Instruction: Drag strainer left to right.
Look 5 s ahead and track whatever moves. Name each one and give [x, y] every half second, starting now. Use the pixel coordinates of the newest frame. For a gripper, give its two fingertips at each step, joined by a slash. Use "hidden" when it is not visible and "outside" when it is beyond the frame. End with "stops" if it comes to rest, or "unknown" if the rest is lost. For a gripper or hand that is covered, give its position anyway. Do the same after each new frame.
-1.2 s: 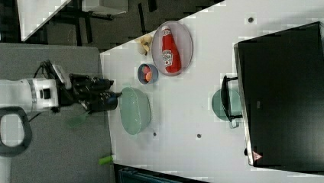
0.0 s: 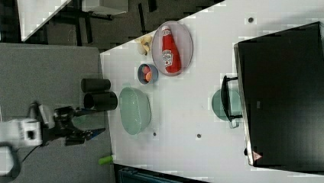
green oval strainer: [135, 111] [135, 111] [135, 111] [136, 111] [139, 110] [141, 110] [149, 108] [164, 106] [178, 103] [185, 103] [189, 104]
black robot gripper: [97, 111]/[105, 129] [107, 113]/[114, 131] [120, 113]/[124, 131] [138, 107]/[141, 127] [142, 105]/[145, 125] [145, 103]/[148, 124] [153, 100]/[157, 122] [170, 97]/[174, 121] [186, 94]/[190, 119] [195, 94]/[199, 119] [199, 94]/[204, 119]

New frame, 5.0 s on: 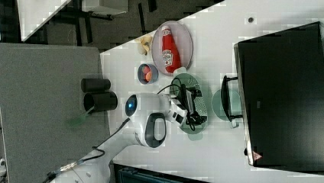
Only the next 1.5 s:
black robot gripper: [201, 94]/[207, 119] [166, 95]/[174, 118] [133, 100]/[144, 121] [106, 113]/[119, 136]

